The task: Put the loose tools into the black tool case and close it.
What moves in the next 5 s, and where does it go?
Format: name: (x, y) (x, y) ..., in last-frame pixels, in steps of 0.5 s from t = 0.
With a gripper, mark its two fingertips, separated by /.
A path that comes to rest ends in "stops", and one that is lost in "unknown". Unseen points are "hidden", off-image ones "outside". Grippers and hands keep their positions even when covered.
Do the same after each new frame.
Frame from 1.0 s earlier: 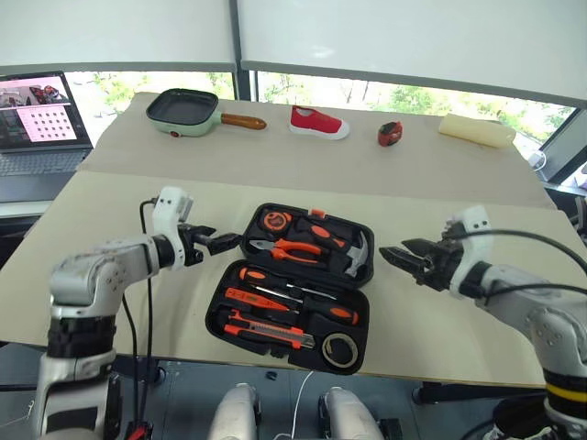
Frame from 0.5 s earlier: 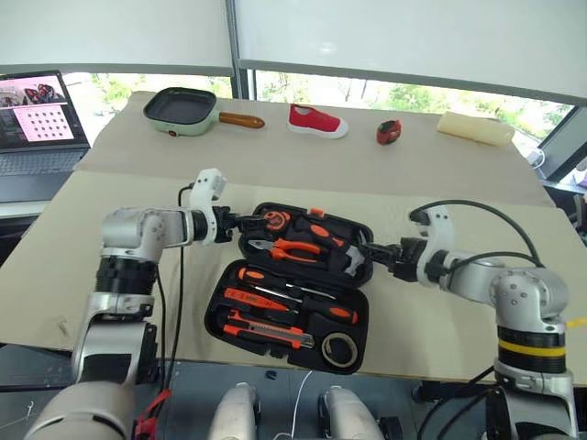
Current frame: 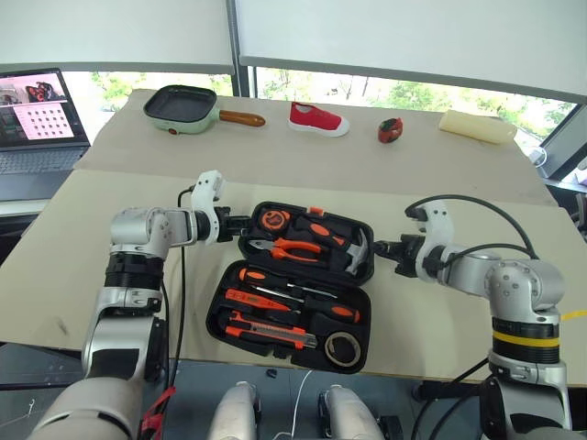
black tool case: (296, 287) (304, 261) (308, 261) (305, 267) (297, 276) (302, 270) (302, 267) (294, 283) (292, 297) (288, 304) (309, 280)
left gripper: (253, 226)/(252, 219) (256, 208)/(254, 200) (249, 210)/(246, 204) (241, 214)/(239, 209) (234, 219)/(231, 214) (234, 216)/(231, 211) (233, 218)/(230, 213) (224, 239)/(219, 232) (212, 264)/(209, 259) (217, 274)/(215, 270) (238, 294)/(236, 291)
right gripper: (371, 248)/(374, 243) (376, 225)/(379, 219) (381, 223)/(384, 218) (382, 232)/(385, 227) (379, 242)/(382, 238) (383, 233)/(386, 229) (385, 246)/(389, 240) (376, 296)/(380, 290) (363, 343)/(366, 338) (345, 370)/(347, 367) (366, 334)/(368, 331)

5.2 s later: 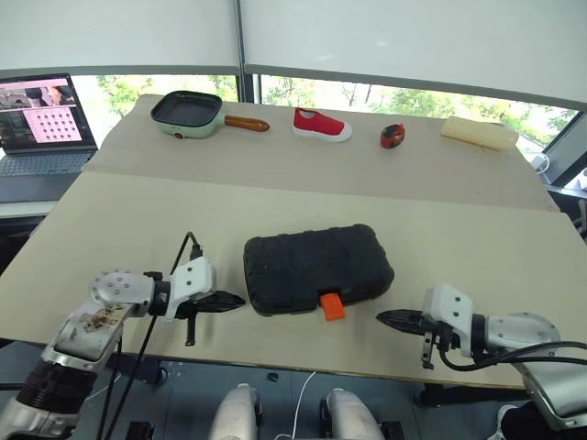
left gripper: (246, 303)/(244, 300) (252, 240)/(249, 236) (286, 257)/(283, 254) (327, 275)/(325, 271) (323, 274)/(321, 270) (325, 273)/(323, 269) (332, 274)/(330, 270) stops
right gripper: (376, 318)/(378, 315) (370, 291)/(371, 289) (374, 293)/(376, 290) (378, 299)/(380, 295) (356, 306)/(358, 303) (353, 313)/(355, 310) (342, 308)/(344, 305) (358, 300)/(360, 296) (358, 295)/(360, 292) (353, 286)/(355, 283) (344, 269)/(347, 266)

